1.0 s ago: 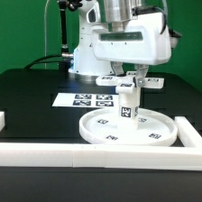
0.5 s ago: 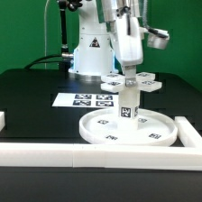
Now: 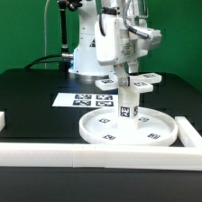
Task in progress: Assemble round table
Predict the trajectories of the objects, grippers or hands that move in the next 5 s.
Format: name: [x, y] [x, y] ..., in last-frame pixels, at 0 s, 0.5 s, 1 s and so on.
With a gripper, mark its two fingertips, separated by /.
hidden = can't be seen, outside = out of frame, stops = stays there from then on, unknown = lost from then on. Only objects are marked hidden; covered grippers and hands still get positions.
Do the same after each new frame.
gripper: [133, 83]/[126, 86] [137, 82]/[125, 87] [138, 74]/[129, 78] [133, 73]/[142, 76] [129, 74]/[152, 73] [123, 76]/[157, 72] [122, 78]/[155, 73] [129, 76]/[149, 71] [129, 77]/[138, 72] [127, 79]/[133, 73] [123, 81]/[138, 75]

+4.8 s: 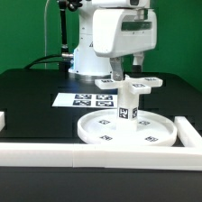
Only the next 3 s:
gripper: [121, 80]/[136, 75] [123, 82]/[137, 76] [119, 85]/[133, 79] [120, 87]/[134, 80] [121, 86]/[131, 81] [119, 85]/[132, 82] [117, 84]/[139, 82]

